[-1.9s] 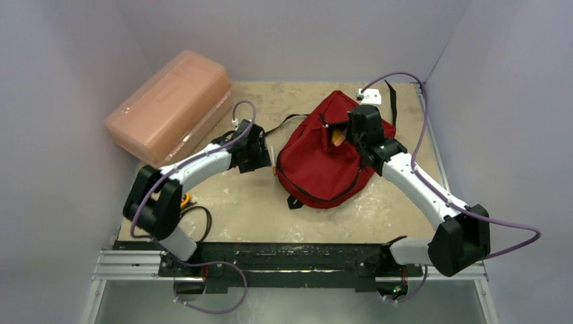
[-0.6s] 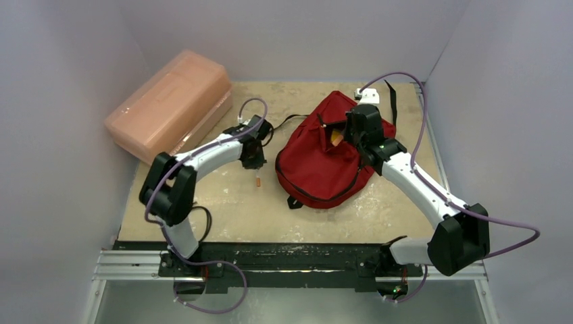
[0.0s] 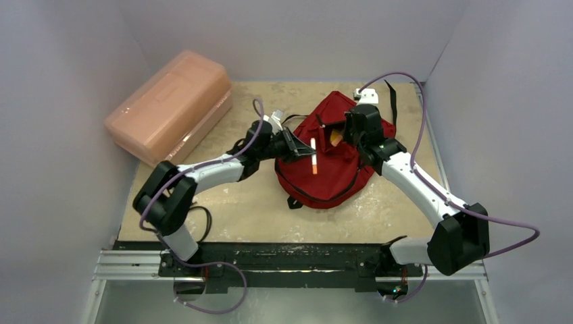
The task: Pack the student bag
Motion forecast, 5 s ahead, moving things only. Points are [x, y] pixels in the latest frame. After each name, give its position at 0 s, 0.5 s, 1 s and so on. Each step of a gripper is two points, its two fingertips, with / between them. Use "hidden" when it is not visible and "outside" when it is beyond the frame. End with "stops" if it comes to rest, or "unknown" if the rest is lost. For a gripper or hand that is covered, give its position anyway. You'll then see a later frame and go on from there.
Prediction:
white pen with orange cap: [314, 156] [345, 150] hidden hidden hidden hidden hidden hidden hidden hidden hidden
robot's left gripper: [314, 152]/[315, 152] [341, 140]/[342, 140] [336, 129]/[339, 124] [324, 145]/[330, 139] [281, 138]/[295, 137] [291, 165]/[292, 165] [294, 177]/[295, 177] [297, 177]/[297, 177] [297, 177]/[298, 177] [294, 178]/[299, 175] [298, 143]/[305, 140]
robot's right gripper: [349, 128]/[349, 128] [349, 127]/[349, 127] [349, 127]/[349, 127] [349, 128]/[349, 128] [349, 136]/[349, 136] [332, 145]/[342, 143] [301, 129]/[314, 125] [297, 133]/[309, 126] [306, 131]/[309, 129] [310, 129]/[310, 129] [311, 126]/[311, 126]

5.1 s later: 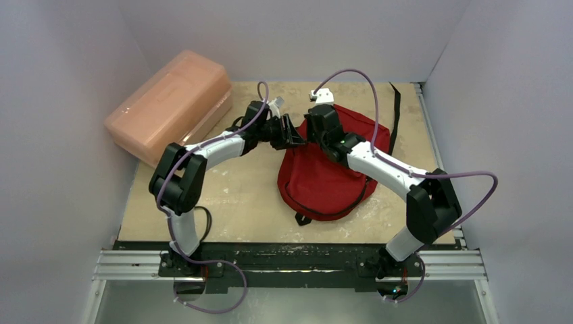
robot's left gripper: [298, 145]/[304, 143] [302, 147]/[303, 147] [300, 150]/[300, 150] [295, 159]/[307, 155] [314, 161]/[324, 161] [313, 160]/[313, 160] [294, 160]/[302, 158] [293, 137]/[304, 138] [299, 145]/[307, 145] stops
robot's right gripper: [311, 127]/[311, 127] [313, 130]/[313, 130] [338, 134]/[338, 134] [348, 141]/[348, 141] [345, 140]/[345, 140] [358, 150]/[358, 150] [367, 153]/[367, 153] [318, 149]/[329, 149] [317, 151]/[325, 152] [318, 149]/[321, 149] [320, 145]/[320, 145]

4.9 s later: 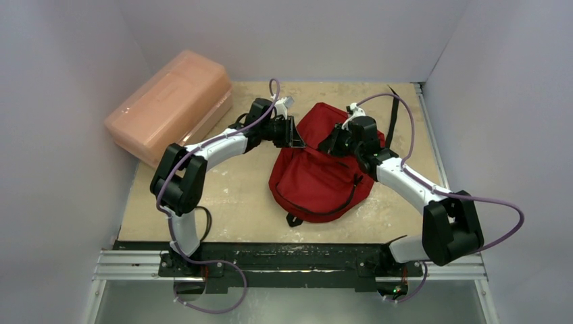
red backpack: [324, 164] [323, 164] [324, 164] [323, 164] [324, 163] [333, 138] [324, 104] [319, 77] [333, 76] [338, 83] [331, 92]
robot's left gripper: [302, 146]/[305, 146] [299, 146]/[300, 146] [296, 146]/[297, 146] [247, 124]/[262, 123] [187, 140]/[206, 140] [196, 147]/[215, 147] [217, 151]/[232, 152] [225, 152]/[239, 153] [230, 151]/[243, 151] [235, 149]/[248, 149] [237, 149]/[249, 149]
robot's right gripper: [320, 145]/[320, 145] [326, 147]/[326, 147] [367, 160]/[372, 162] [293, 190]/[313, 169] [292, 219]/[303, 197] [305, 166]/[305, 166] [345, 51]/[346, 51] [341, 36]/[341, 36] [353, 29]/[354, 29] [358, 33]/[358, 33] [352, 39]/[353, 38]

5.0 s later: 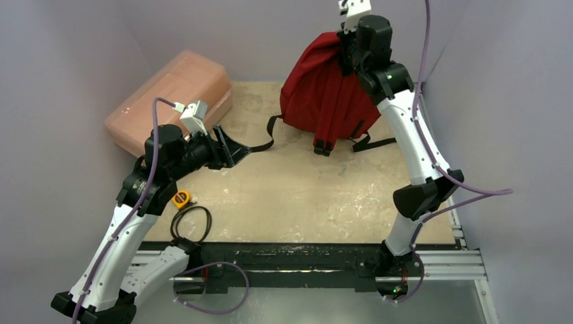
red backpack: [330, 92] [326, 95] [324, 98] [325, 97] [326, 92] [325, 86] [324, 83] [323, 83] [323, 83] [321, 85] [326, 96]
robot's left gripper: [237, 149]/[249, 149] [241, 150]/[254, 150] [262, 154]/[273, 153] [304, 138]/[311, 137] [314, 114]/[319, 113] [307, 122]/[314, 120] [289, 116]/[299, 114] [286, 128]/[296, 126] [285, 132]/[295, 130] [282, 136]/[291, 134] [292, 133]/[299, 129]
robot's right gripper: [352, 40]/[353, 39] [330, 46]/[342, 42] [317, 50]/[345, 40] [323, 48]/[351, 40] [322, 53]/[347, 45] [336, 52]/[364, 42] [360, 45]/[383, 45] [347, 67]/[363, 71] [356, 38]/[374, 37] [346, 55]/[346, 55] [348, 27]/[348, 27]

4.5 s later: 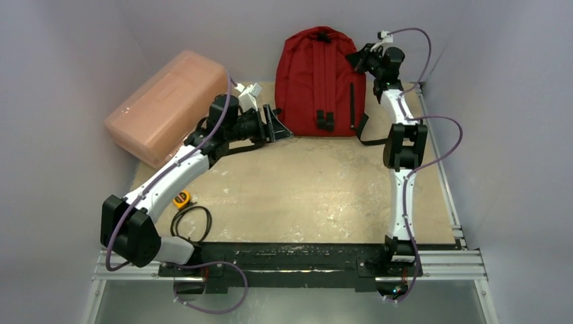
red backpack: [321, 84] [326, 96] [331, 107] [327, 118] [309, 126] [291, 135] [289, 142] [285, 152] [281, 146] [288, 158] [272, 153]
robot's left gripper: [282, 136]/[292, 134] [291, 133]/[299, 129] [309, 91]/[316, 86] [316, 91]/[327, 89] [300, 85]/[316, 83] [308, 82]/[309, 82] [298, 84]/[299, 84] [285, 109]/[286, 109] [275, 106]/[275, 106] [259, 136]/[259, 136] [249, 121]/[249, 122]
robot's right gripper: [346, 56]/[346, 56] [348, 26]/[348, 26] [345, 66]/[345, 66] [321, 98]/[321, 98] [307, 107]/[307, 107] [303, 118]/[305, 116] [305, 114]/[330, 102] [290, 104]/[309, 101] [284, 85]/[284, 85] [270, 117]/[270, 117] [259, 95]/[259, 94]

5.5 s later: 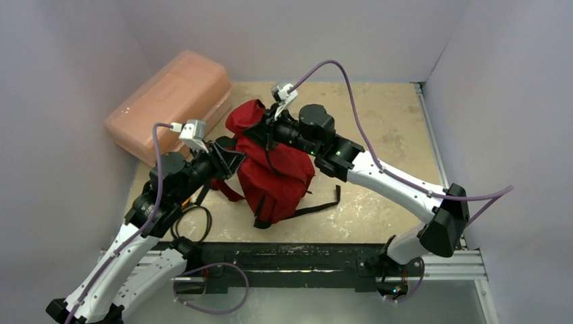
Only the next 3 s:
red backpack: [271, 163] [271, 161] [287, 156] [338, 127] [334, 131] [319, 142] [319, 142]
robot's left gripper: [240, 153]/[245, 153] [233, 151]/[245, 151] [228, 152]/[242, 154] [233, 152]/[247, 153] [228, 151]/[242, 153] [212, 151]/[227, 152] [163, 142]/[180, 145]
robot's right gripper: [243, 132]/[245, 130] [252, 118]/[252, 118] [319, 105]/[319, 105] [354, 67]/[355, 67] [284, 109]/[284, 109] [265, 123]/[289, 110] [377, 96]/[413, 97]

